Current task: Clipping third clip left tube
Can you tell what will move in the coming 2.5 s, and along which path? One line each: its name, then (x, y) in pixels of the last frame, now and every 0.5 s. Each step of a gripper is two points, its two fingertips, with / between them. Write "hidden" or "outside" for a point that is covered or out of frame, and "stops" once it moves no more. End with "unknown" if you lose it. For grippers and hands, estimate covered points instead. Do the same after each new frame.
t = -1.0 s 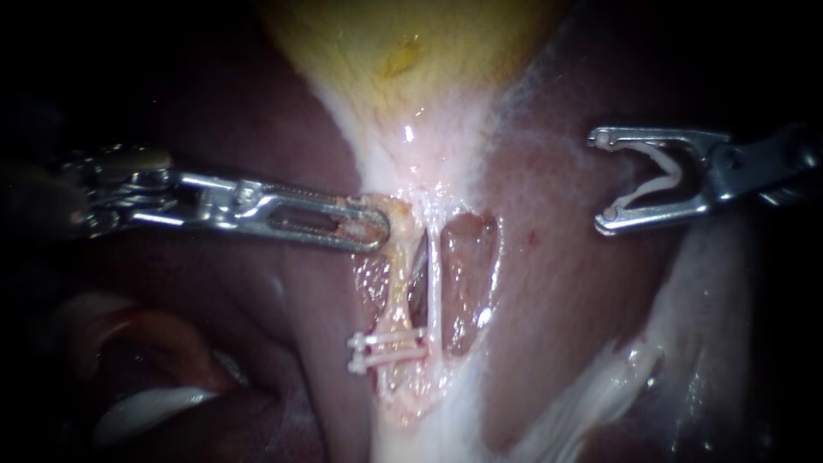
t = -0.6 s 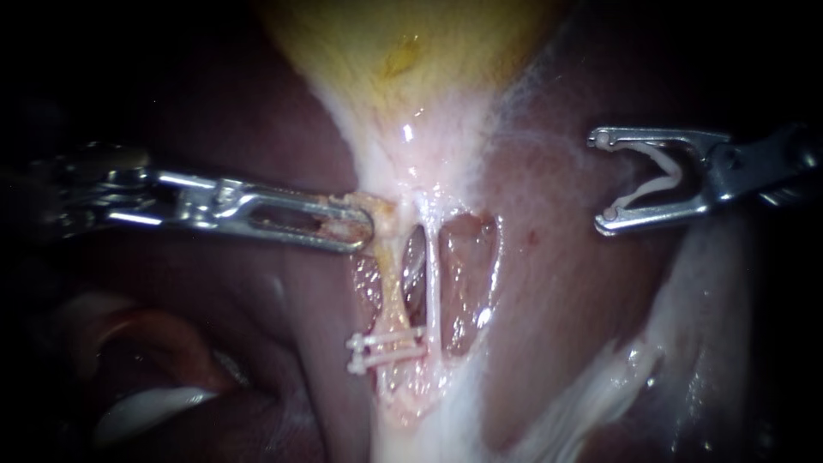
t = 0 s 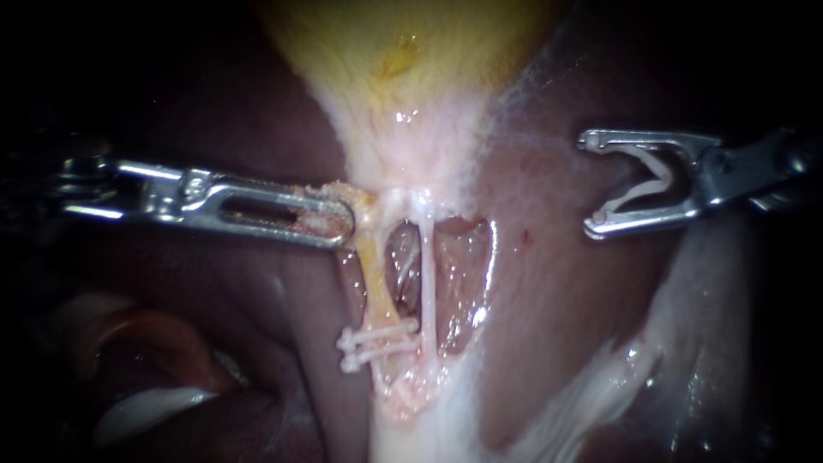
white surgical clip: (630, 184) (511, 246) (441, 282) (399, 300) (380, 296) (377, 280)
right gripper: (580, 140)/(586, 229) (467, 206)/(468, 286) (412, 243)/(400, 320) (366, 268)/(357, 341) (337, 267)/(339, 337) (335, 253)/(333, 318)

